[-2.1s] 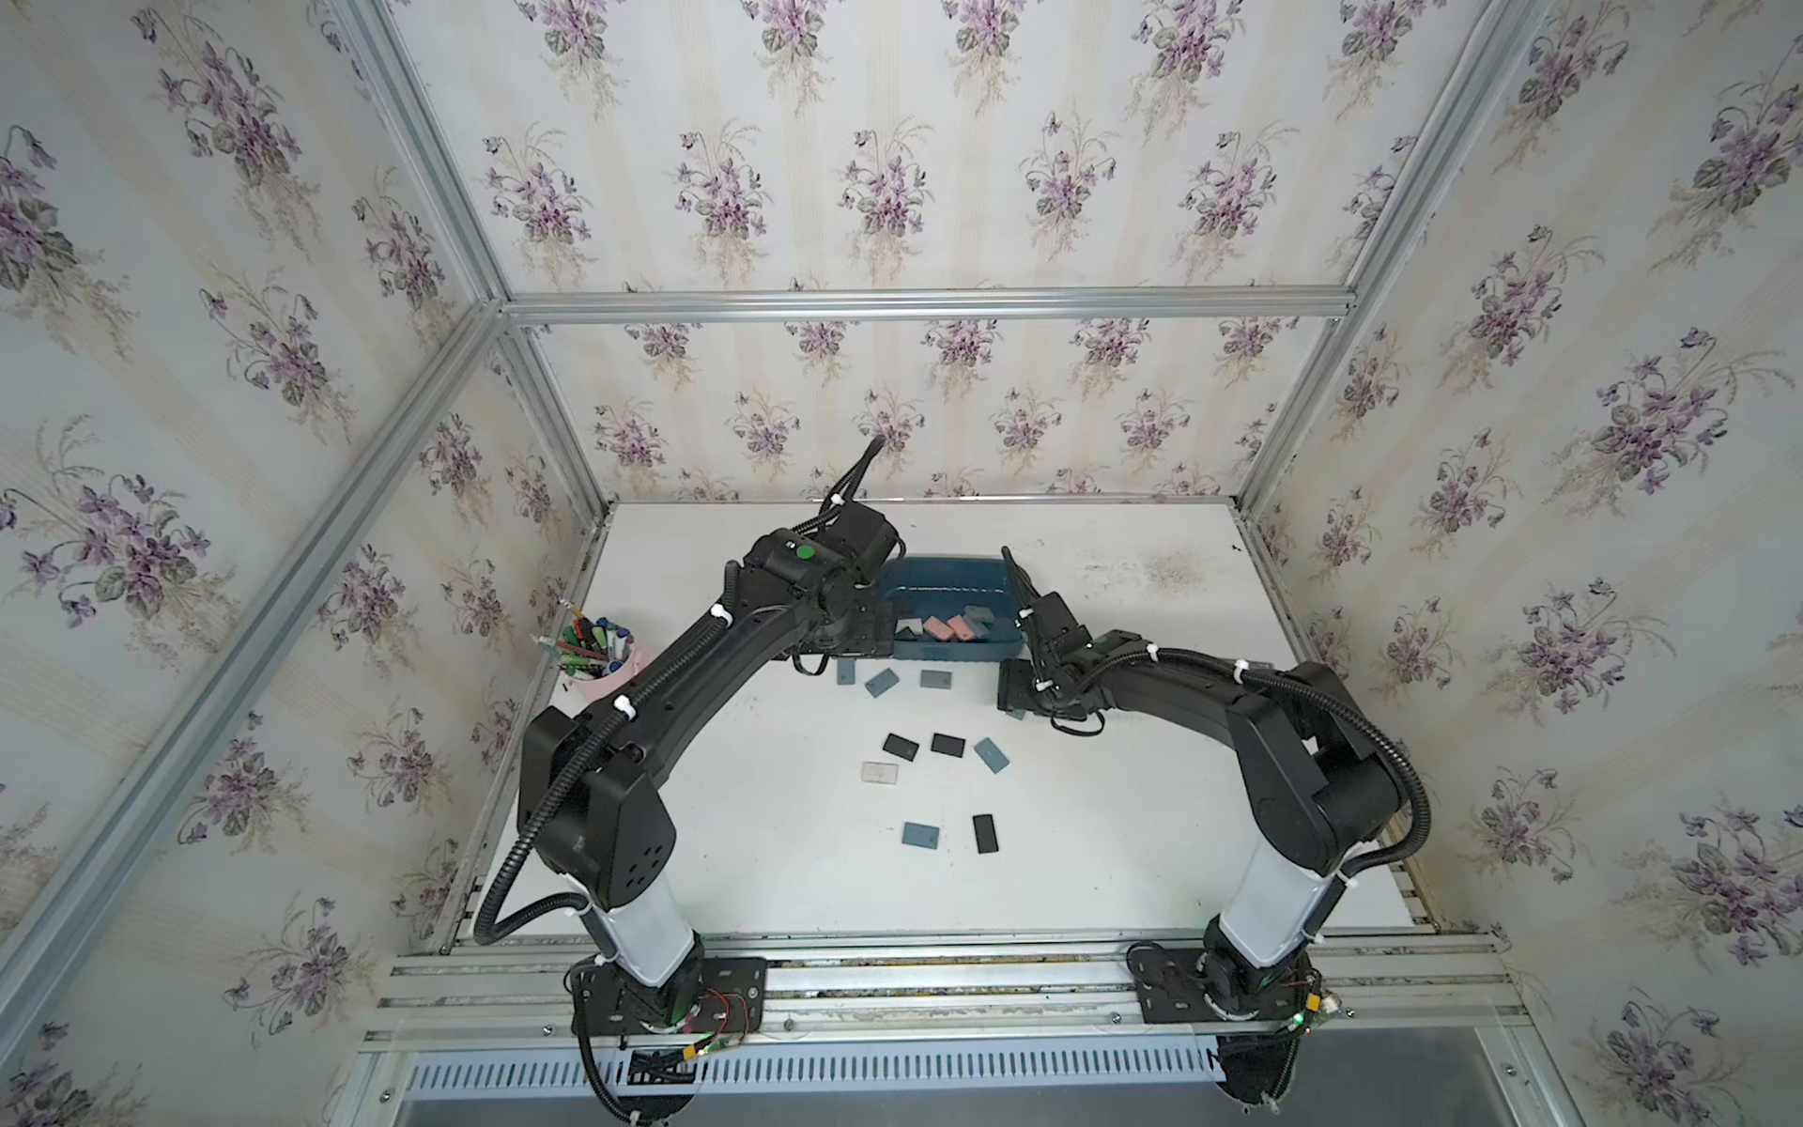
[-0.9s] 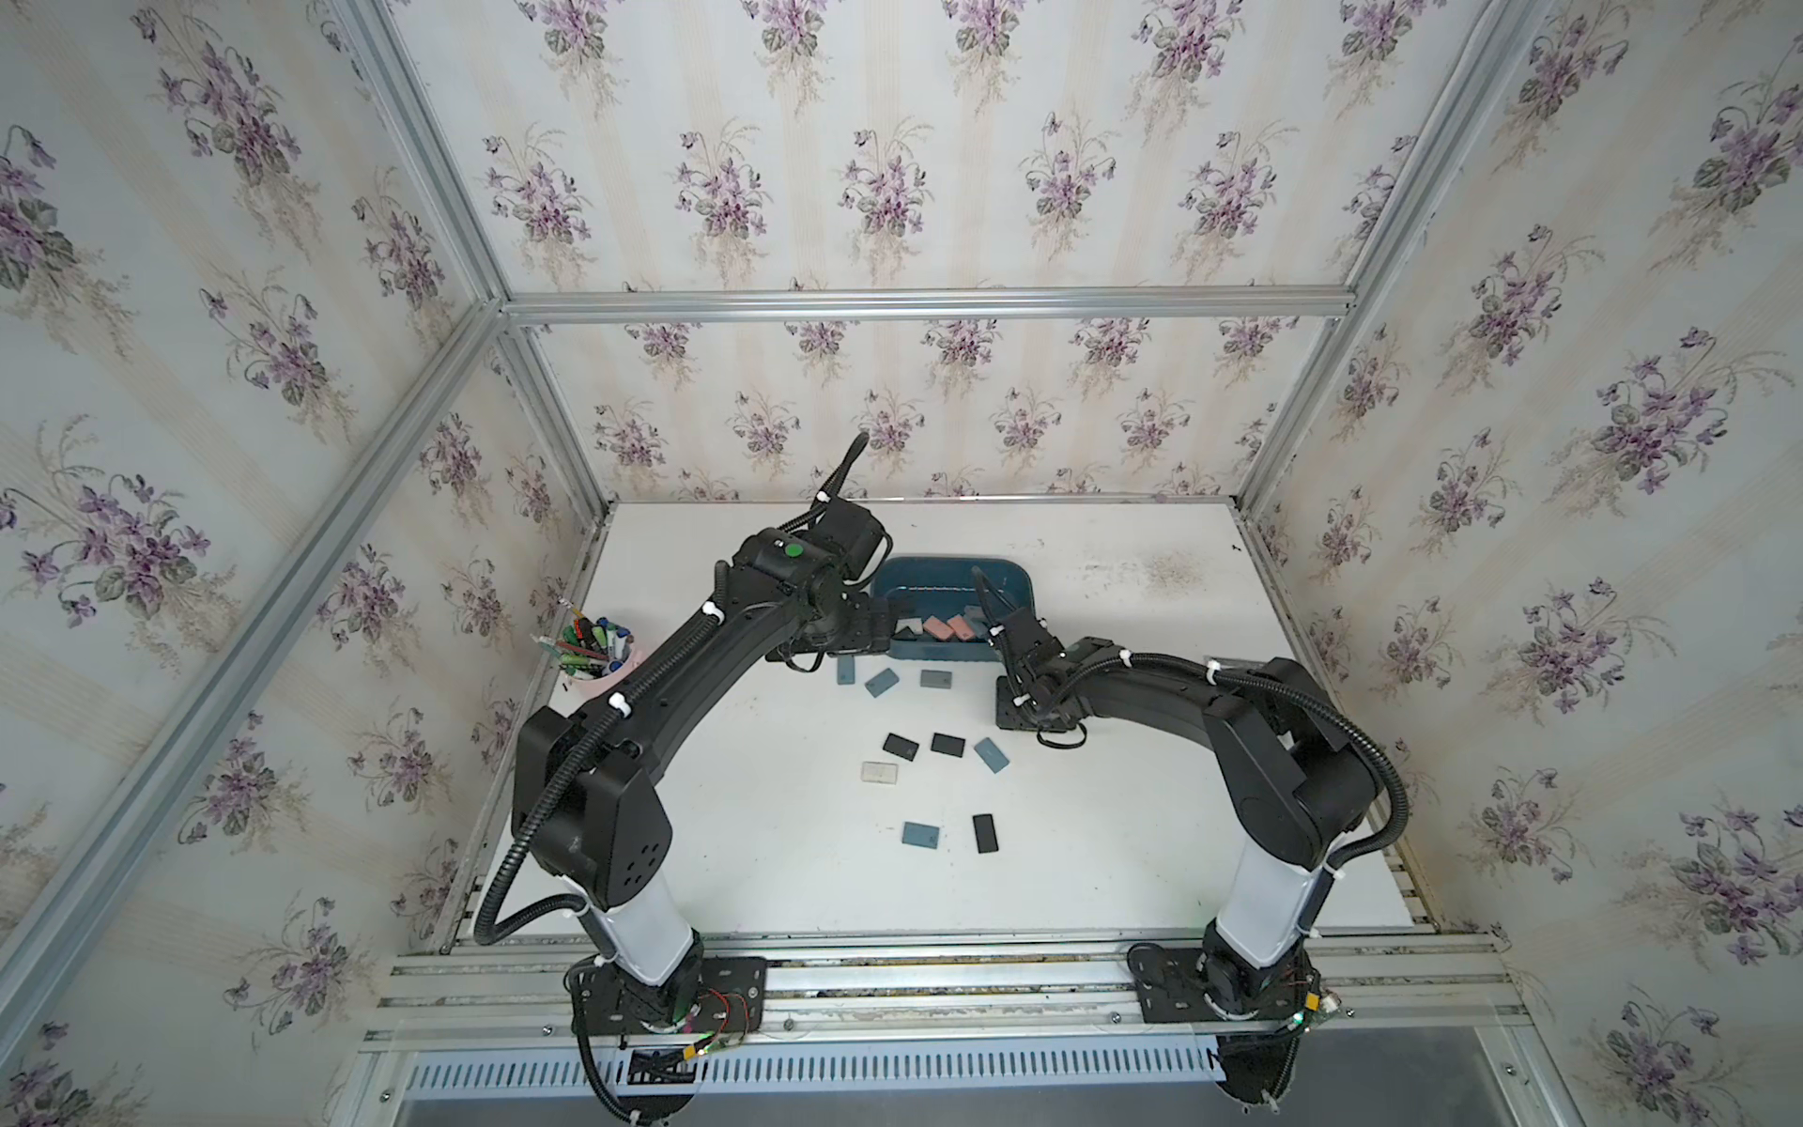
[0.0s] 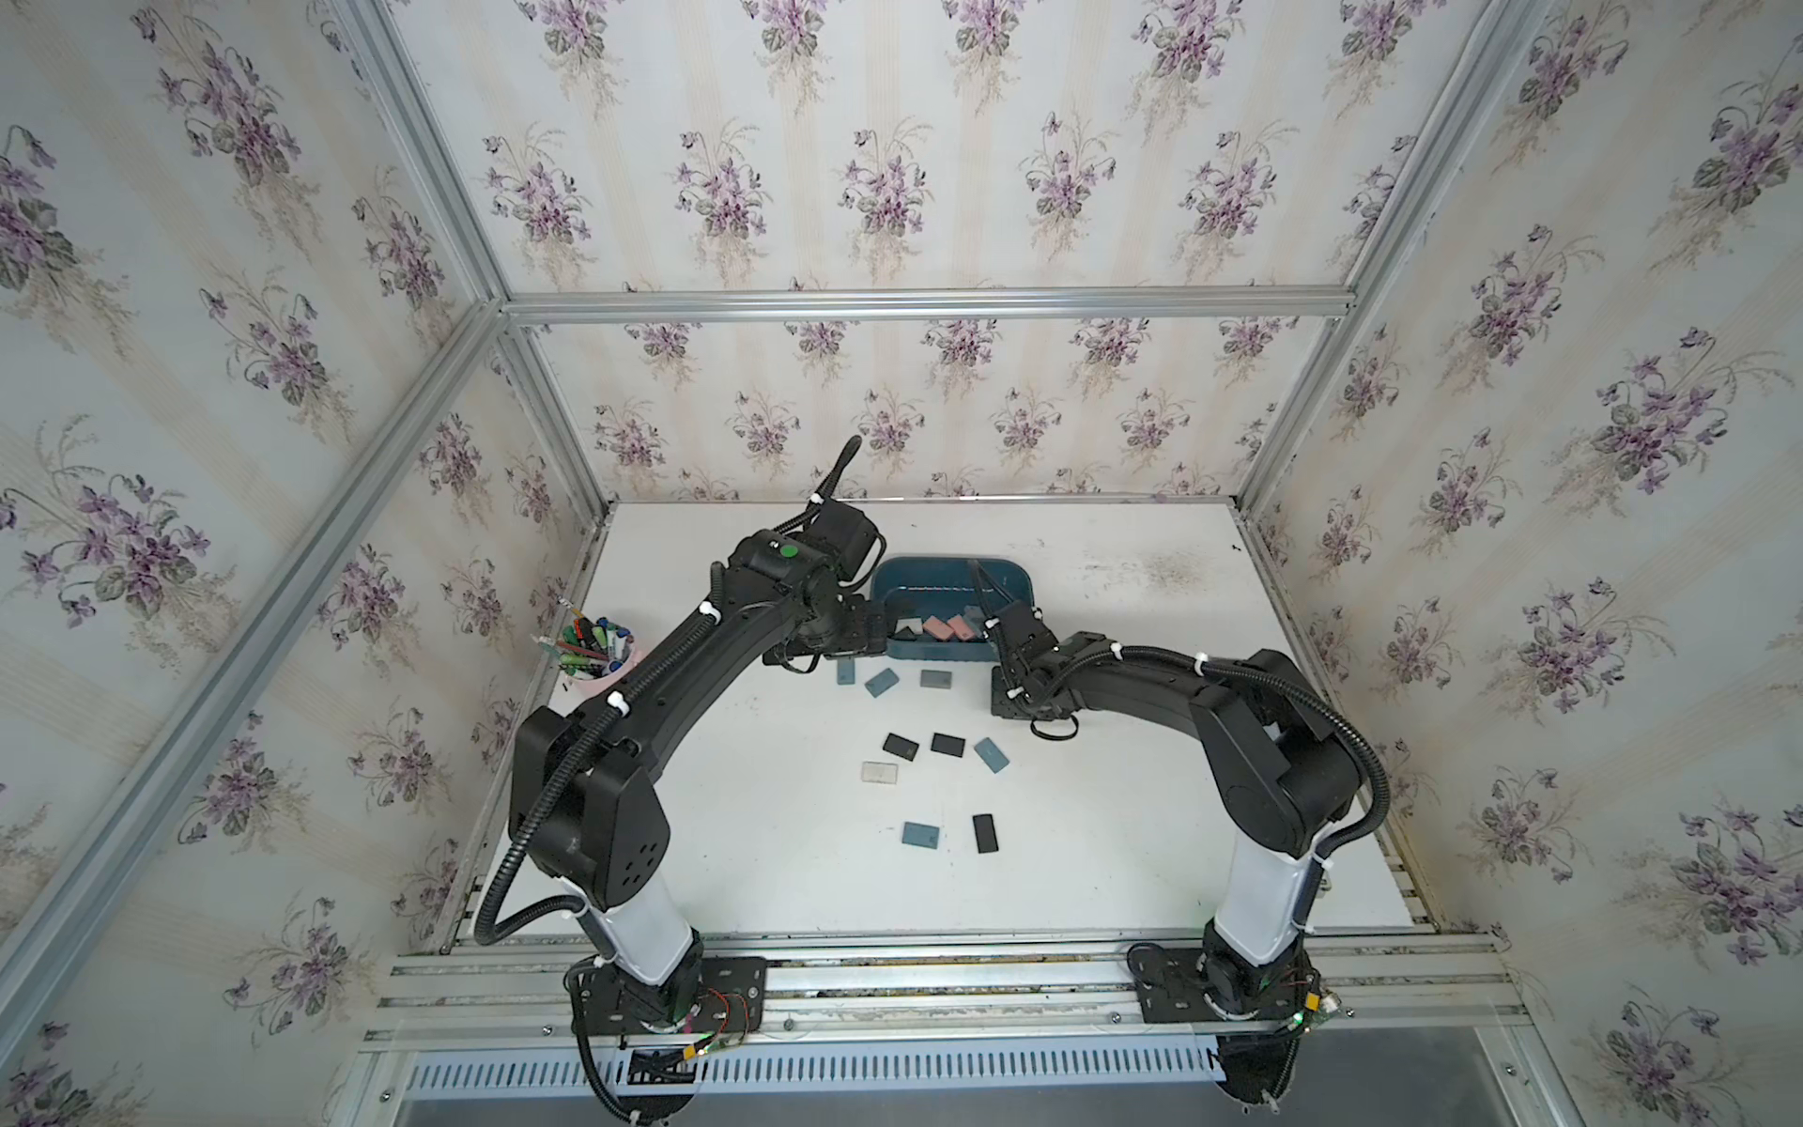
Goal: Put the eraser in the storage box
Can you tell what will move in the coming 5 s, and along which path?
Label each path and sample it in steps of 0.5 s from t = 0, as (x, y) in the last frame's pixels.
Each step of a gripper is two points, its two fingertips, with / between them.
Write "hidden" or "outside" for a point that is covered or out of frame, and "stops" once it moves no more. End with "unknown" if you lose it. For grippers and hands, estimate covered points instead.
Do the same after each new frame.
gray-blue eraser: (1011, 710) (1006, 693) (987, 609) stops
left gripper: (811, 656)/(879, 648) (806, 659)/(879, 651) (795, 673)/(884, 661) (781, 700)/(877, 686) (780, 715)/(876, 698) (820, 773)/(920, 738) (878, 823)/(972, 767) (892, 855)/(979, 791) (895, 866)/(963, 811) (909, 852)/(937, 827) (907, 851)/(933, 831)
right gripper: (1000, 696)/(1003, 716) (997, 679)/(1000, 702) (981, 594)/(984, 617) (975, 594)/(978, 617) (972, 571)/(975, 612) (986, 544)/(989, 586) (1013, 557)/(1018, 602) (1020, 573)/(1027, 618) (1018, 586)/(1028, 631) stops

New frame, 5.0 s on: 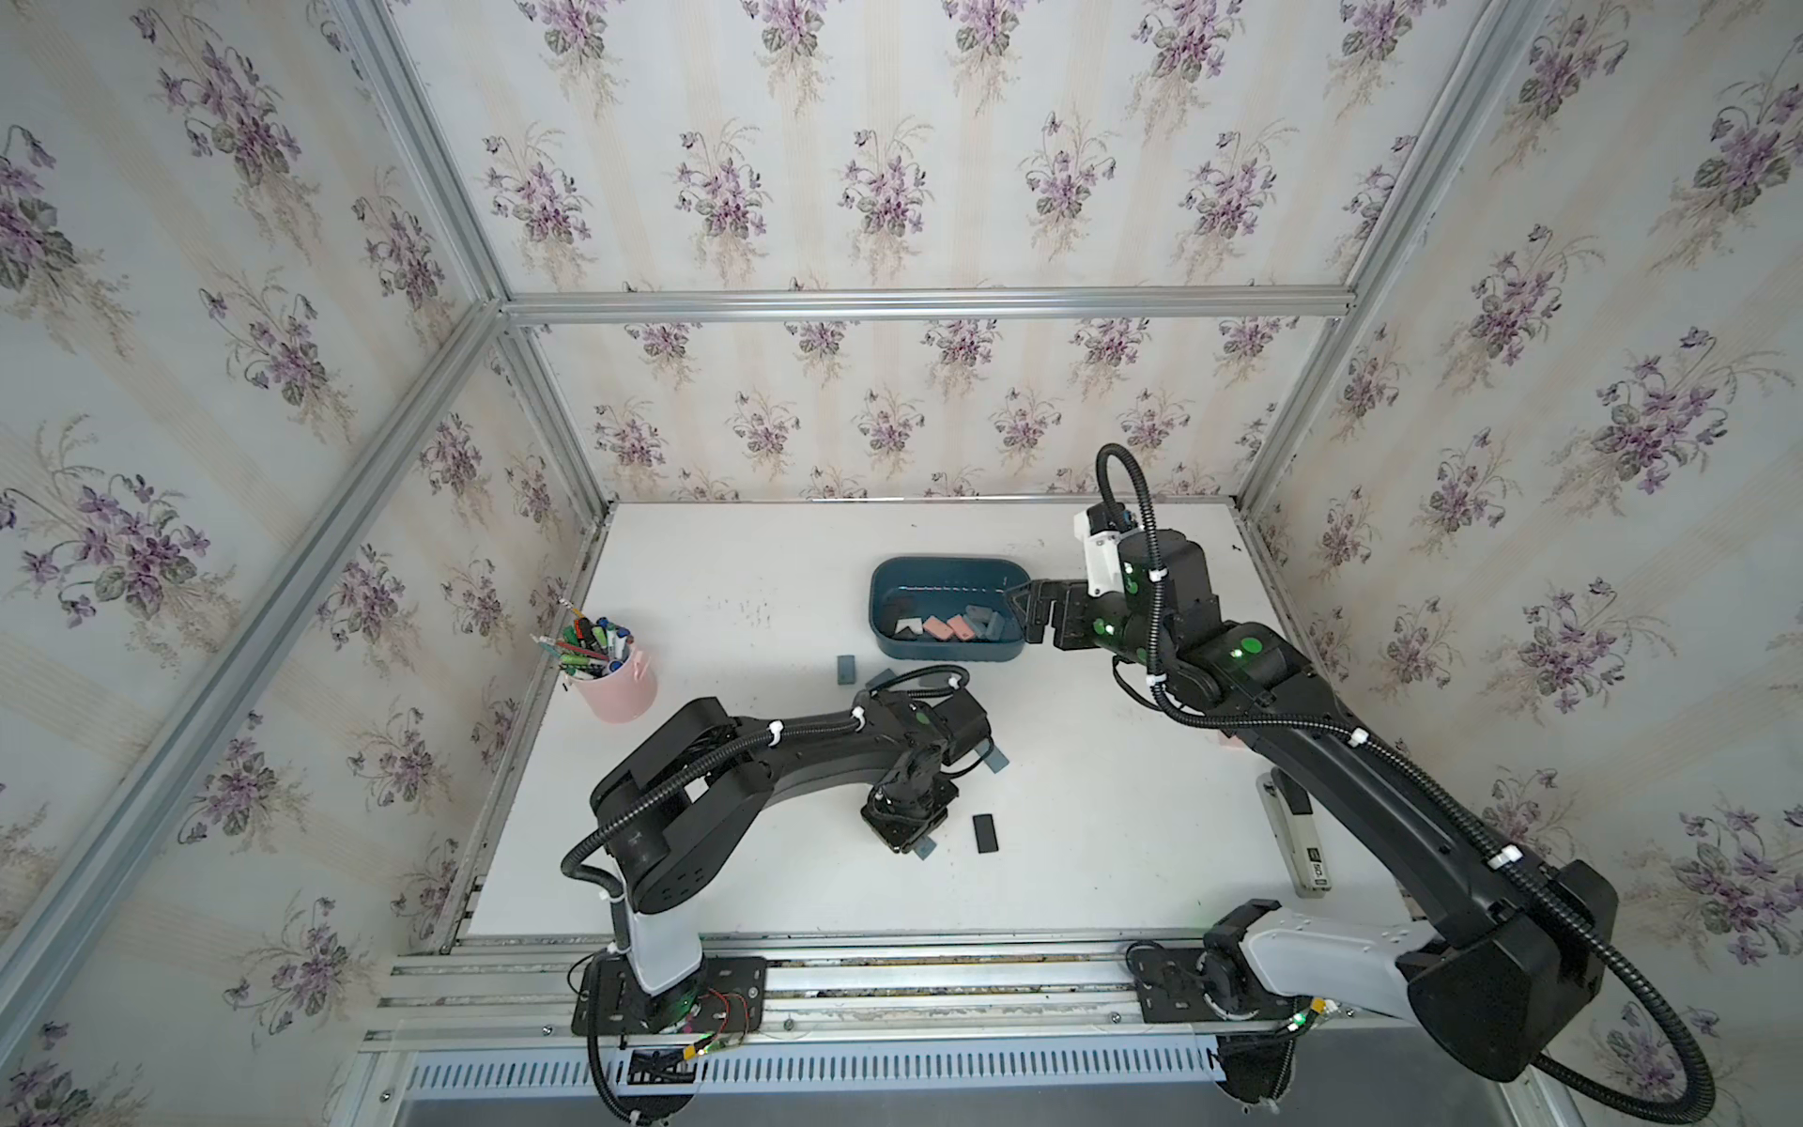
blue eraser: (918, 842) (904, 811) (907, 744) hidden hidden hidden (913, 614) stops
left gripper: (907, 851)/(933, 831) (893, 820)/(918, 800) (896, 752)/(921, 735) (901, 625)/(927, 611) (901, 620)/(927, 609) (898, 624)/(933, 606) (892, 608)/(943, 587) (891, 564)/(948, 549) (852, 611)/(906, 603) (833, 649)/(884, 640) (824, 658)/(875, 649)
right gripper: (1011, 592)/(1025, 640) (1011, 592)/(1028, 640) (1020, 589)/(1034, 637) (1031, 583)/(1054, 637) (1037, 594)/(1065, 651) (1030, 606)/(1055, 662) (1020, 625)/(1045, 678) (1001, 672)/(1022, 716) (980, 723)/(993, 765) (968, 733)/(976, 776) (971, 740)/(980, 777)

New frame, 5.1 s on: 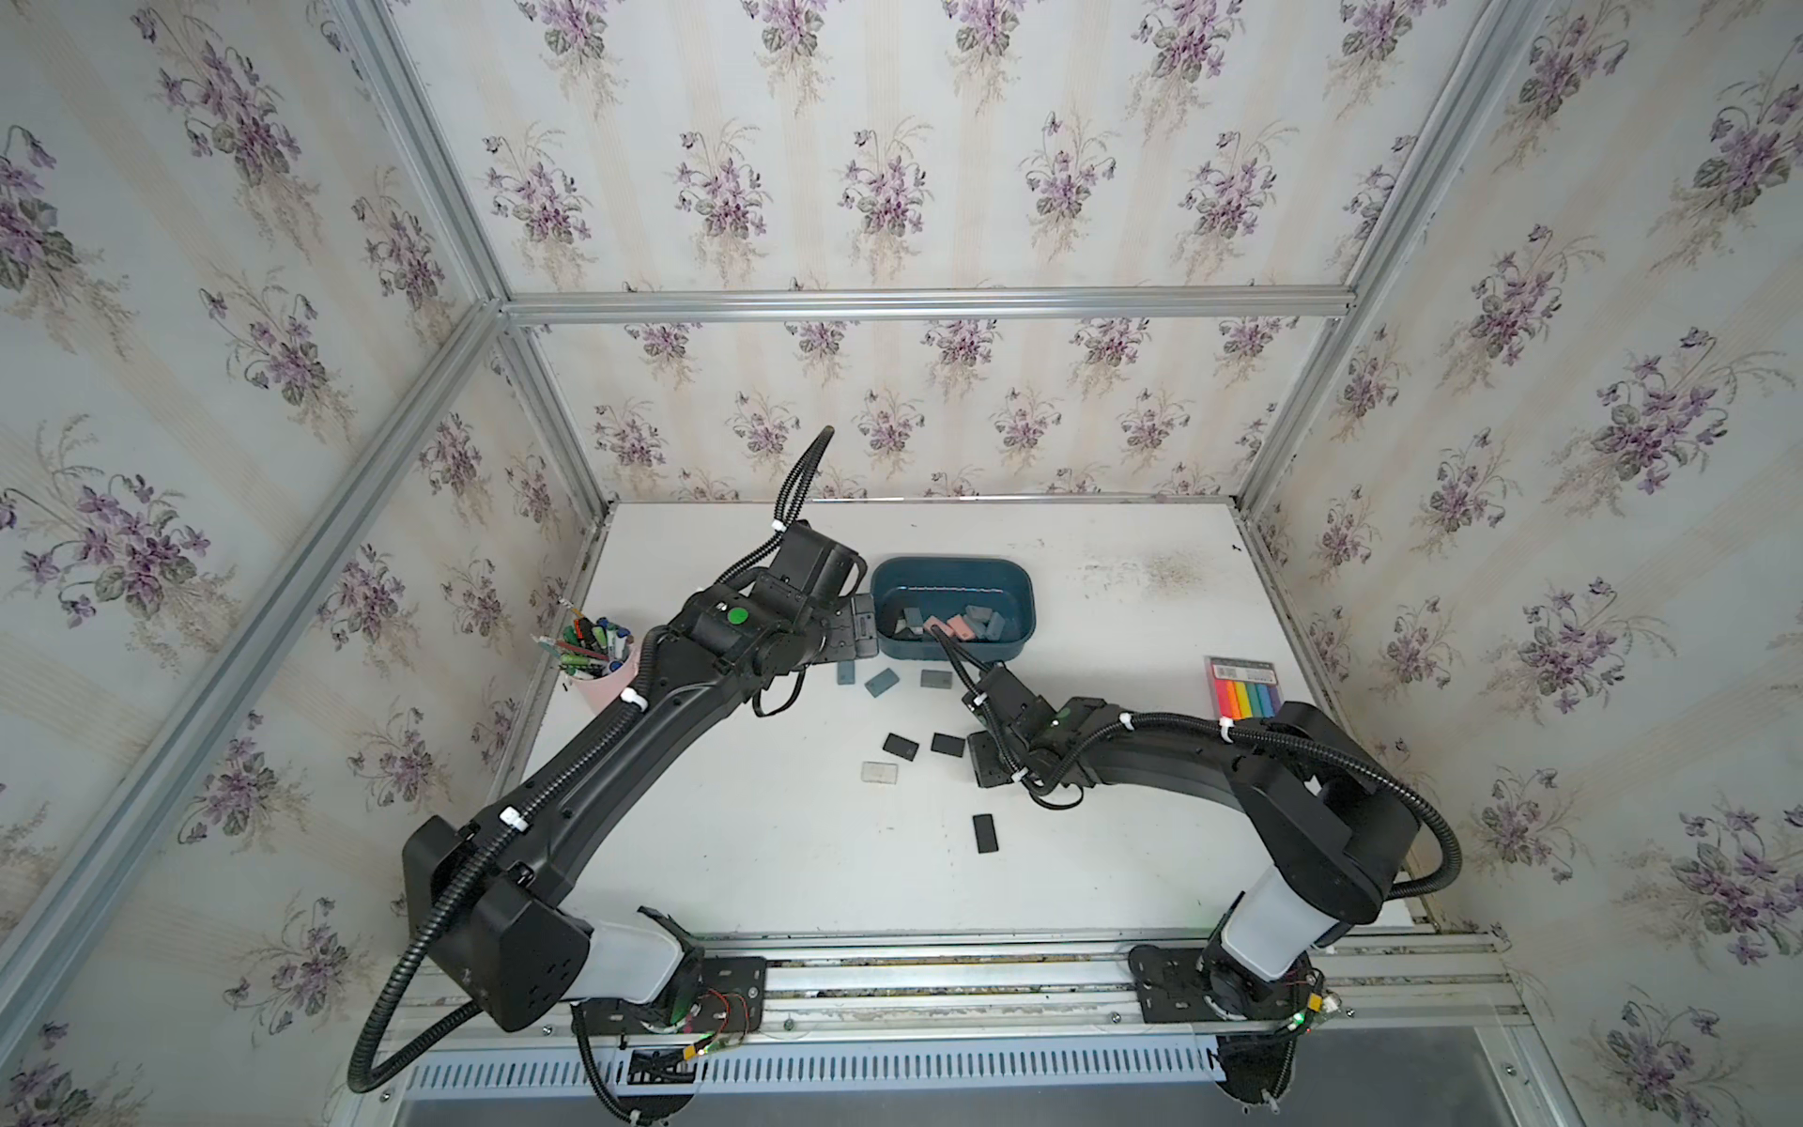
left gripper: (823, 659)/(873, 651) (817, 655)/(870, 648) (812, 652)/(866, 646) (811, 653)/(865, 646) (811, 656)/(865, 648) (798, 679)/(865, 666) (785, 707)/(867, 689) (776, 735)/(872, 714) (777, 746)/(878, 718) (789, 761)/(892, 731) (803, 780)/(909, 746)
right gripper: (972, 741)/(980, 778) (972, 741)/(980, 775) (972, 741)/(980, 773) (975, 740)/(983, 771) (979, 739)/(988, 769) (971, 651)/(978, 679) (964, 589)/(969, 614) (964, 596)/(969, 619) (959, 591)/(967, 622) (965, 575)/(971, 611) (973, 558)/(976, 597)

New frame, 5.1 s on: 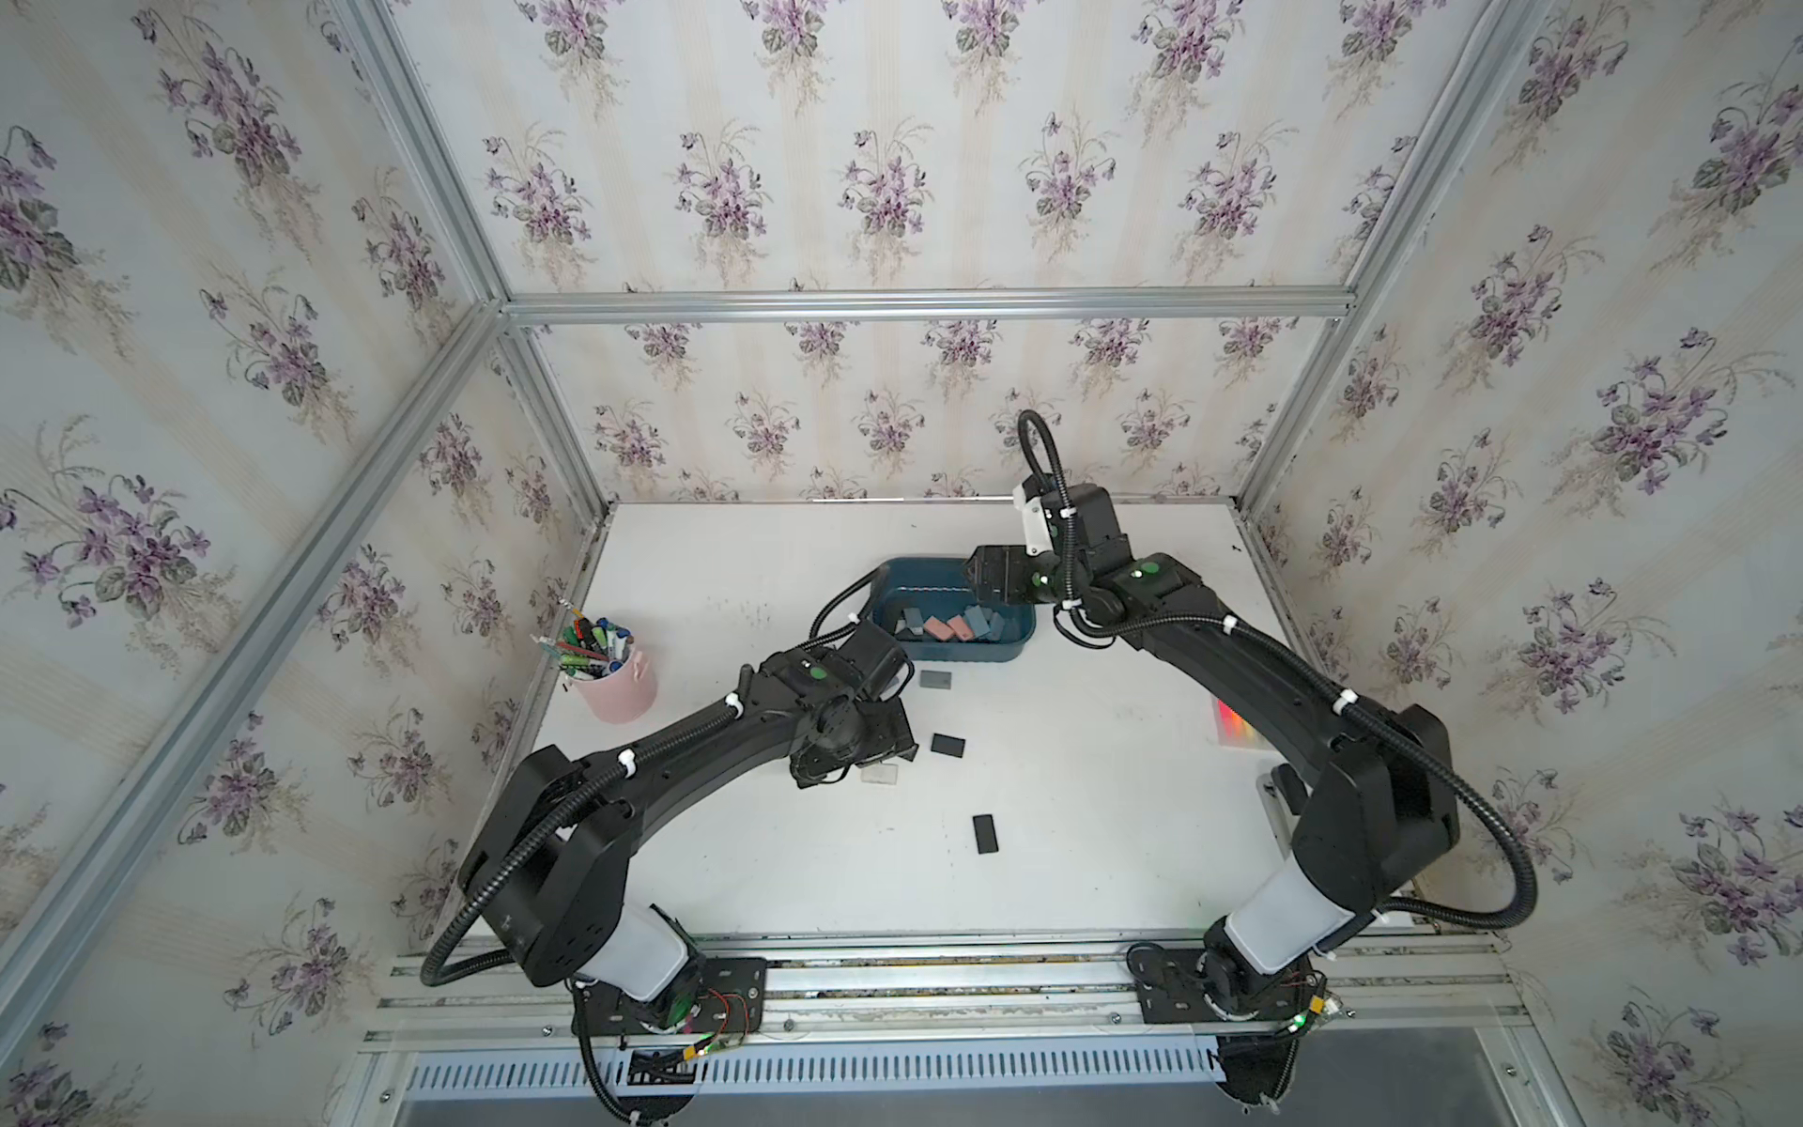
white eraser: (879, 772) (879, 772) (879, 772) (879, 773) (879, 775) (879, 777) (871, 774) (862, 733) (883, 645) (910, 594) hidden
left gripper: (806, 783)/(913, 749) (822, 791)/(908, 748) (838, 798)/(904, 747) (851, 802)/(901, 750) (857, 800)/(899, 758) (864, 798)/(897, 767) (859, 793)/(887, 769) (847, 748)/(876, 729) (870, 653)/(898, 640) (898, 604)/(925, 592) (896, 620)/(921, 609)
right gripper: (975, 555)/(978, 594) (980, 575)/(990, 614) (986, 594)/(1001, 634) (989, 605)/(1009, 645) (989, 604)/(1009, 645) (989, 604)/(1009, 645) (987, 641)/(1009, 683) (984, 729)/(1009, 771) (982, 783)/(1004, 825) stops

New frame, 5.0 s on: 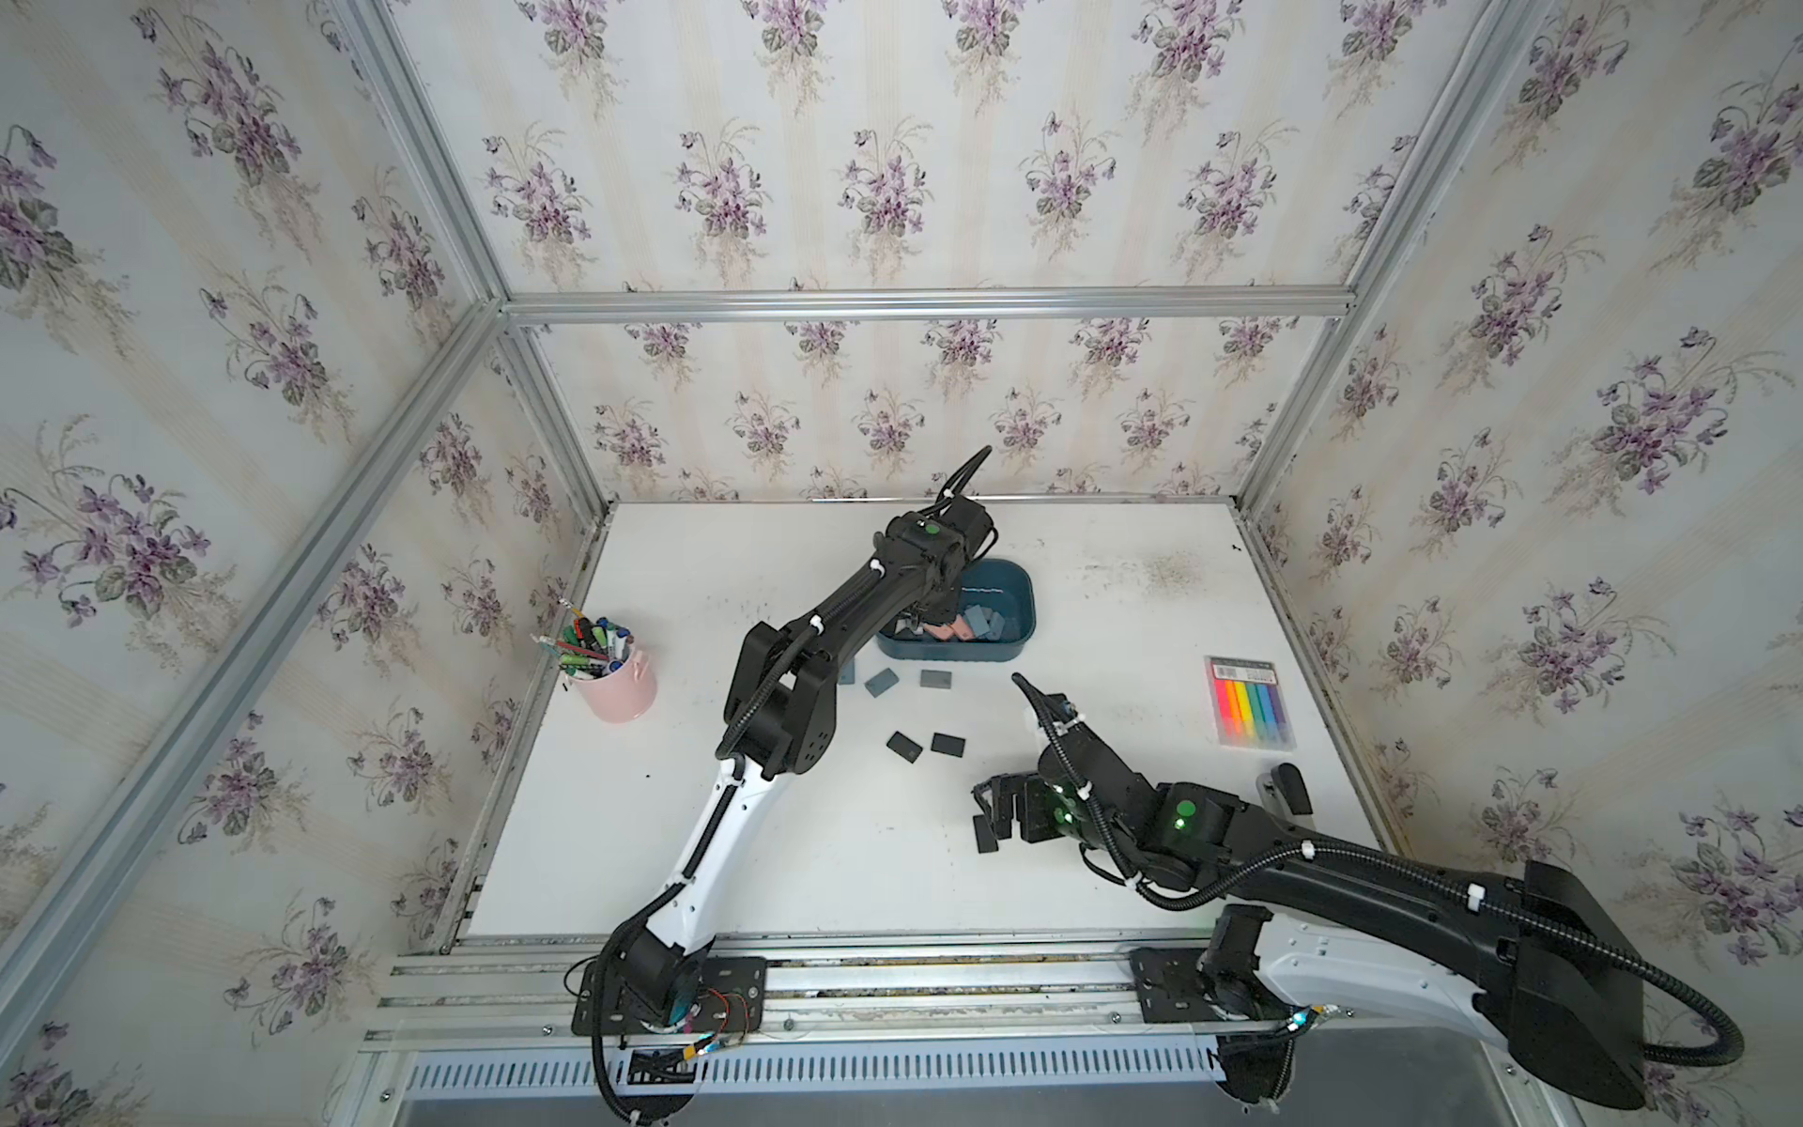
left gripper: (896, 620)/(921, 609) (896, 623)/(921, 611) (893, 626)/(935, 615) (894, 615)/(952, 605) (882, 591)/(941, 585) (860, 588)/(916, 587) (838, 610)/(892, 612) (832, 614)/(885, 617) (830, 614)/(883, 616) (826, 619)/(882, 618) (810, 649)/(881, 645)
right gripper: (975, 792)/(1000, 837) (972, 787)/(997, 835) (974, 786)/(999, 834) (975, 788)/(1000, 836) (970, 811)/(991, 858) (965, 830)/(981, 875) (961, 826)/(976, 871) (961, 835)/(973, 871) (959, 837)/(970, 871) (959, 813)/(969, 846) (970, 709)/(977, 740)

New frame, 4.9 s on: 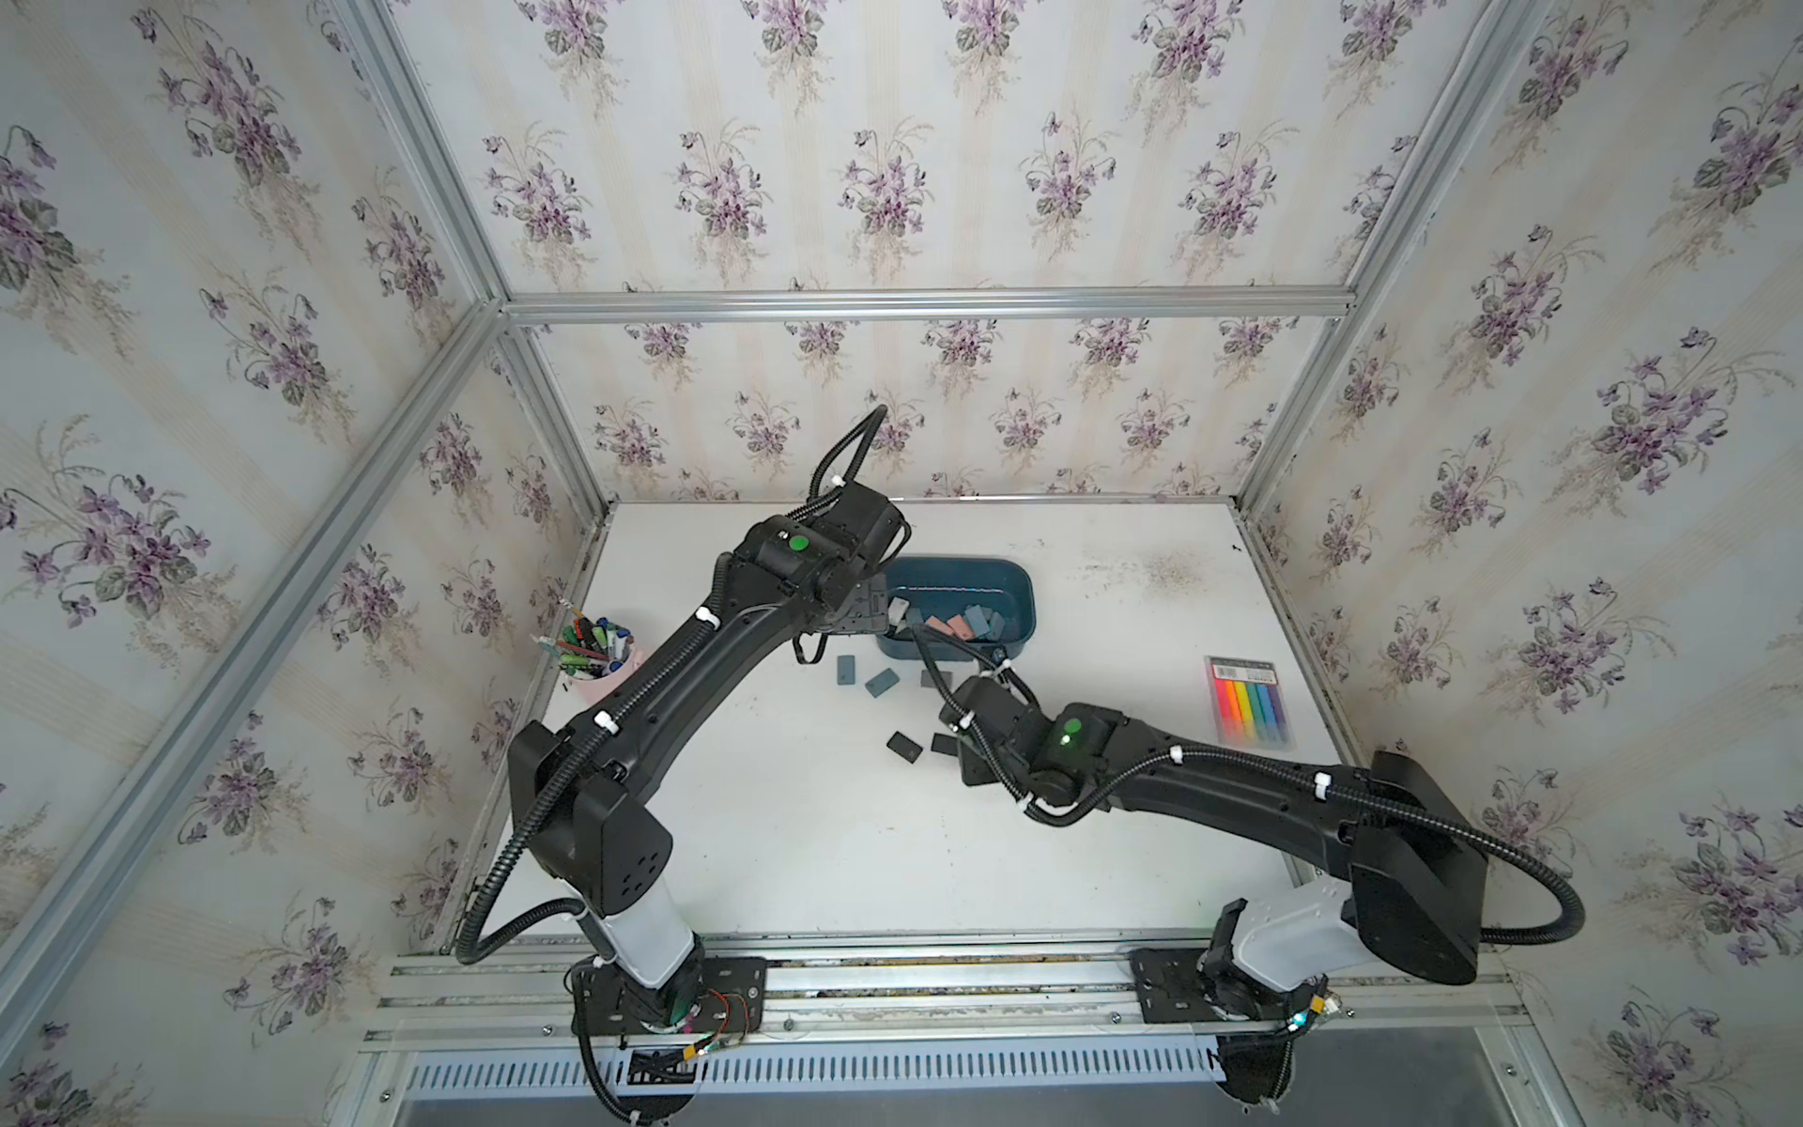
black eraser: hidden (999, 628) (988, 593) stops
black eraser: (904, 747) (904, 747) (904, 747) (904, 747) (904, 747) (904, 747) (904, 747) (899, 752) (908, 714) (918, 673) (924, 645)
left gripper: (820, 631)/(882, 628) (788, 697)/(880, 686) (784, 739)/(891, 716) (787, 744)/(897, 718) (797, 744)/(904, 716) (837, 762)/(933, 716) (868, 779)/(941, 724) (886, 770)/(915, 745) (896, 728)/(922, 708) (904, 683)/(932, 667) (910, 654)/(938, 640)
right gripper: (961, 749)/(969, 780) (990, 614)/(993, 645) (979, 579)/(982, 605) (972, 589)/(975, 616) (975, 573)/(977, 612) (1012, 572)/(1017, 617) (1030, 588)/(1043, 633) (1028, 591)/(1045, 642) stops

